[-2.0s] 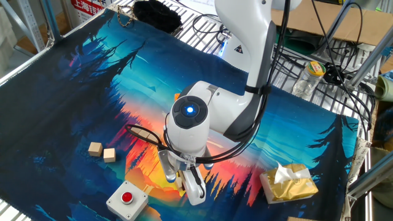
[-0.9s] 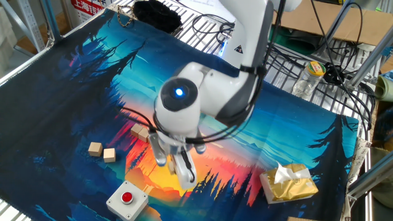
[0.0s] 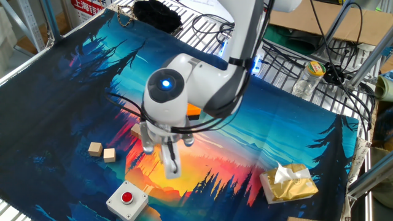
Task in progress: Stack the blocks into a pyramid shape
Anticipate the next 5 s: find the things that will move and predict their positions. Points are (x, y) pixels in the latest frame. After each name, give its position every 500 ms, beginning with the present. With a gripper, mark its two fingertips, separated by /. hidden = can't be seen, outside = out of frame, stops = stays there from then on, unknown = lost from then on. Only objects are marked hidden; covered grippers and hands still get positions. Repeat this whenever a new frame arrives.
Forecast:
wooden cube: (164, 155) hidden hidden (160, 147) (160, 145) (158, 141) (153, 132) (147, 124) stops
gripper: (166, 153)/(168, 161) (164, 147)/(164, 155) (163, 142)/(163, 150) (164, 142)/(163, 150) (165, 143)/(162, 150) (164, 140)/(161, 147) (161, 133)/(158, 140) (153, 124)/(150, 131) (148, 121)/(144, 127) stops

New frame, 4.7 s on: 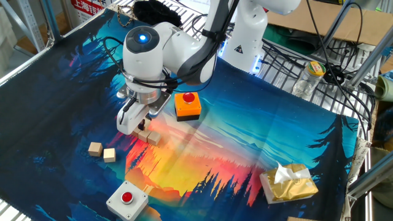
wooden cube: (144, 124) (147, 126) (149, 128) (149, 130) stops
gripper: (148, 122)/(143, 128) (149, 123)/(145, 128) (152, 125)/(148, 131) (153, 127)/(149, 133) stops

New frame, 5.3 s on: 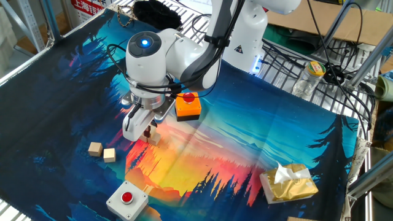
gripper: (153, 129)/(149, 134) (153, 129)/(149, 134) (153, 129)/(149, 134) (153, 129)/(149, 135) (153, 129)/(149, 135) (153, 129)/(149, 135) (154, 127)/(148, 137) (157, 114)/(145, 134) (153, 110)/(142, 131) (143, 110)/(135, 131) (139, 111)/(132, 132)

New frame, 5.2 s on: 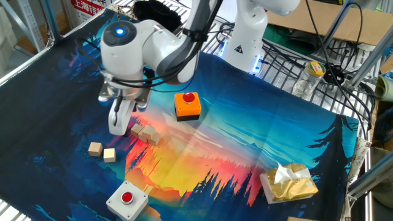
gripper: (134, 113)/(127, 135) (127, 118)/(121, 141) (124, 122)/(118, 144) (117, 129)/(112, 152) (116, 134)/(110, 158) (116, 138)/(111, 162) (114, 140)/(111, 164) (112, 141)/(110, 166) stops

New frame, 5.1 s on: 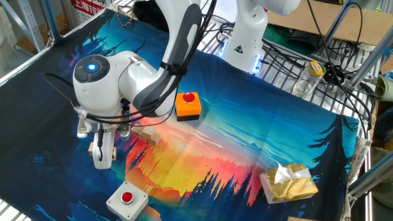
wooden cube: (111, 153) (114, 146) (123, 136) (128, 133) (133, 130) (135, 128) (137, 127) stops
gripper: (111, 150)/(111, 156) (115, 142)/(114, 149) (123, 134)/(122, 140) (130, 129)/(128, 135) (135, 126)/(131, 131) (138, 124)/(134, 129) (140, 124)/(136, 129) (143, 123)/(139, 129) stops

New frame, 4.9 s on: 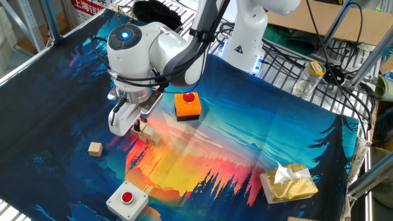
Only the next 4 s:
gripper: (143, 124)/(139, 129) (143, 124)/(139, 129) (143, 124)/(139, 129) (143, 124)/(139, 129) (143, 124)/(140, 129) (143, 124)/(140, 129) (143, 124)/(140, 129) (148, 118)/(135, 135) (147, 113)/(135, 133)

